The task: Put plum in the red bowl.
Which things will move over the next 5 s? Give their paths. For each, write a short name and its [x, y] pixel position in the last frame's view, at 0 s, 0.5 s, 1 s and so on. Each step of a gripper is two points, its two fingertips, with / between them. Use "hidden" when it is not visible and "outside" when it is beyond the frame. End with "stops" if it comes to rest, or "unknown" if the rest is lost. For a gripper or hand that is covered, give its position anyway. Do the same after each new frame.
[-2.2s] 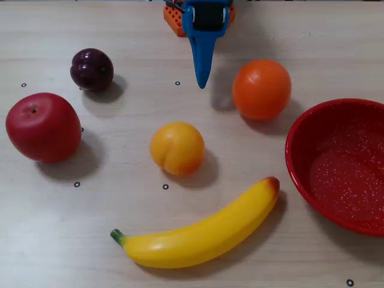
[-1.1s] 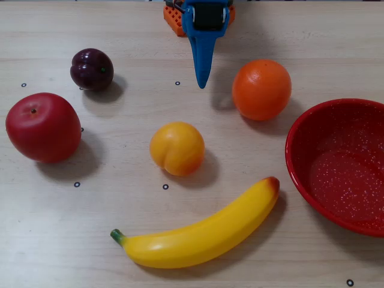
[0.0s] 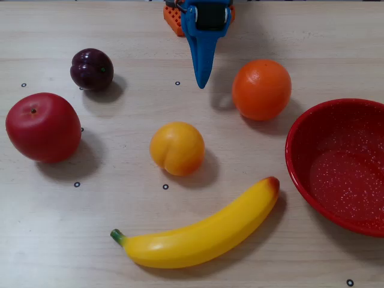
blue robot gripper: [200, 86]/[202, 88] [192, 81]/[194, 82] [162, 66]/[164, 68] [129, 48]/[130, 50] [99, 30]/[100, 32] [94, 24]/[92, 52] [90, 18]/[86, 48] [89, 26]/[86, 59] [91, 35]/[89, 68] [92, 43]/[92, 78] [91, 50]/[92, 86]

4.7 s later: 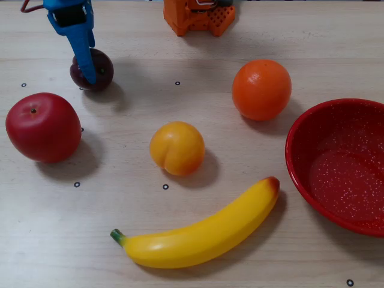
dark purple plum: [92, 70] [92, 70] [92, 70] [92, 70] [92, 69] [91, 69] [91, 69] [87, 64] [77, 52] [65, 37] [105, 53]
blue robot gripper: [92, 46]/[93, 82] [91, 52]/[91, 89] [92, 56]/[97, 98] [92, 58]/[97, 101] [92, 58]/[98, 100] [92, 58]/[98, 97] [91, 58]/[99, 96] [87, 54]/[95, 92] [78, 42]/[83, 82] [67, 29]/[70, 71] [95, 47]/[113, 91]

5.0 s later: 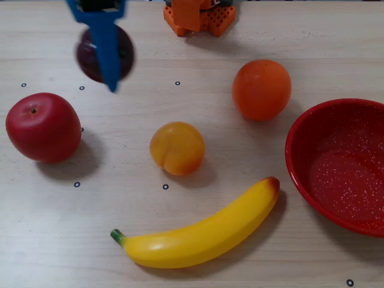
dark purple plum: [105, 53] [199, 83] [298, 113] [365, 133] [362, 147] [355, 154] [362, 152] [348, 146] [346, 147] stops
blue robot gripper: [95, 47]/[113, 91] [177, 78]/[221, 116] [271, 118]/[323, 134] [335, 142]/[383, 148] [333, 151]/[383, 159] [323, 148]/[383, 159] [323, 142]/[383, 154] [323, 142]/[383, 158] [337, 130]/[368, 137] [328, 119]/[344, 121] [302, 93]/[310, 93]

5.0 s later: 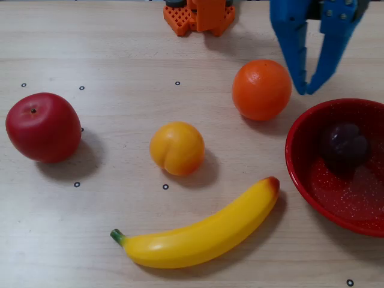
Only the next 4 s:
blue robot gripper: [302, 93]/[310, 93] [255, 71]/[261, 71] [226, 61]/[231, 62] [210, 60]/[213, 61] [193, 59]/[196, 60] [188, 67]/[190, 68] [190, 81]/[192, 83] [196, 86]/[197, 88] [199, 86]/[200, 88]

